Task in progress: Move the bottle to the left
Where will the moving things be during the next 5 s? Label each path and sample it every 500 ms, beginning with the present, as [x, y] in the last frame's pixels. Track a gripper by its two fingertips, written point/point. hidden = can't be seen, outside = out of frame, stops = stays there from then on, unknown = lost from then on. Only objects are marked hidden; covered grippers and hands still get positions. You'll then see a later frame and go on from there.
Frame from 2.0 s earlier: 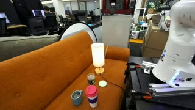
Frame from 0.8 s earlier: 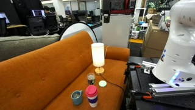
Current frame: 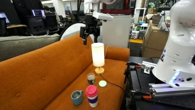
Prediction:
gripper: [95, 42]/[86, 44] [93, 42]/[83, 44] [95, 47]/[86, 50] [99, 59]/[91, 62] [98, 59]/[90, 63] [98, 62]/[89, 65] [96, 70]/[88, 73] [96, 72]/[87, 74] [96, 73]/[88, 74] [97, 75]/[89, 75] [97, 76]/[90, 75]

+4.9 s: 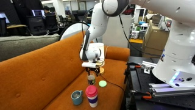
small clear jar with dark label: [91, 79] [91, 79] [90, 78] [89, 78] [87, 77] [82, 76] [76, 75] [69, 83] [65, 98] [70, 105] [73, 106]
gripper: [97, 76]/[90, 75] [98, 77]/[91, 76] [95, 78]/[92, 78] [94, 78]/[93, 78] [92, 77]/[91, 77] [89, 74]/[88, 74] [83, 72]/[82, 72] [74, 79]/[73, 80] [69, 92]/[68, 92] [75, 99]/[74, 100] [79, 101]/[79, 102]

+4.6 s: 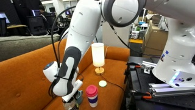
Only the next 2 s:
small clear jar with dark label: [71, 106] [74, 106] [77, 106] stops
gripper: [76, 100]/[75, 101] [79, 100]/[78, 102] [82, 94]/[77, 100] [80, 86]/[73, 95] [84, 78]/[75, 82]

